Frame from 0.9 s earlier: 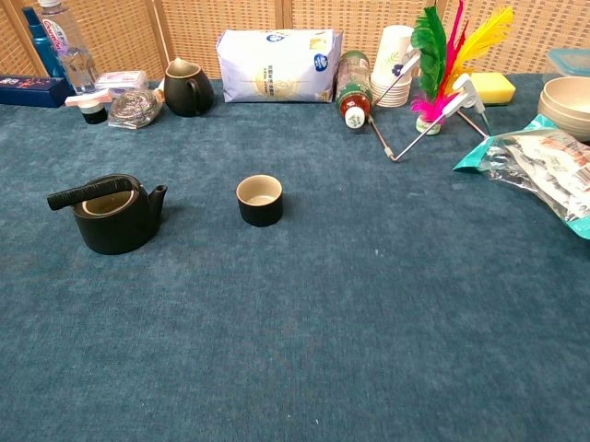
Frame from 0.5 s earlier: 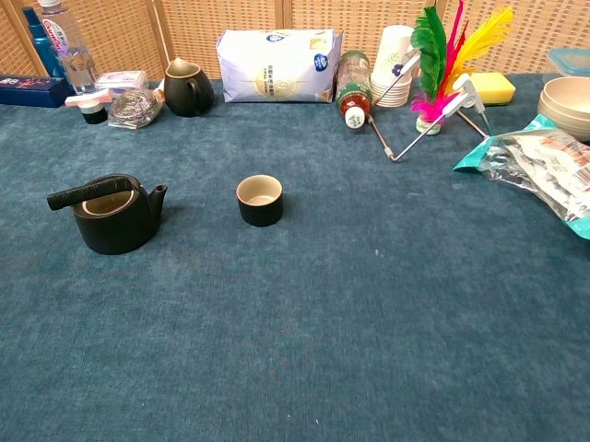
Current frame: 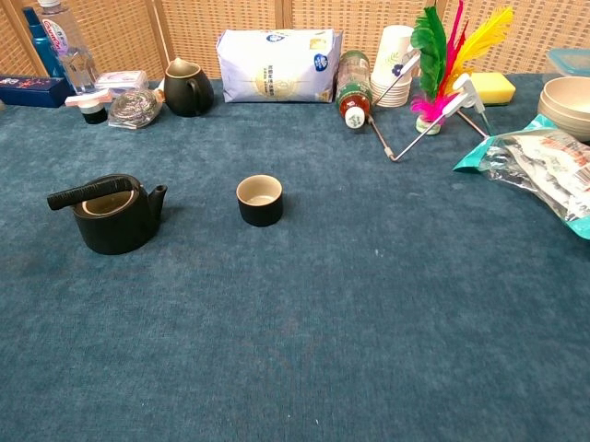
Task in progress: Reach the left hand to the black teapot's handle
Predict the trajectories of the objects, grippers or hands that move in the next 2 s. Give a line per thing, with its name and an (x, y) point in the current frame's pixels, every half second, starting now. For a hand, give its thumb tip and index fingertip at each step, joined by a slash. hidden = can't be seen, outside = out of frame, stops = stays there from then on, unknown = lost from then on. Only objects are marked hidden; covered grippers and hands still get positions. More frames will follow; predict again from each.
black teapot: (113, 214) (113, 214) (113, 212) (105, 213) (93, 216)
left robot hand: outside (53, 225)/(78, 112) (76, 202)/(79, 146) (88, 178)/(74, 161) (85, 162)/(64, 155)

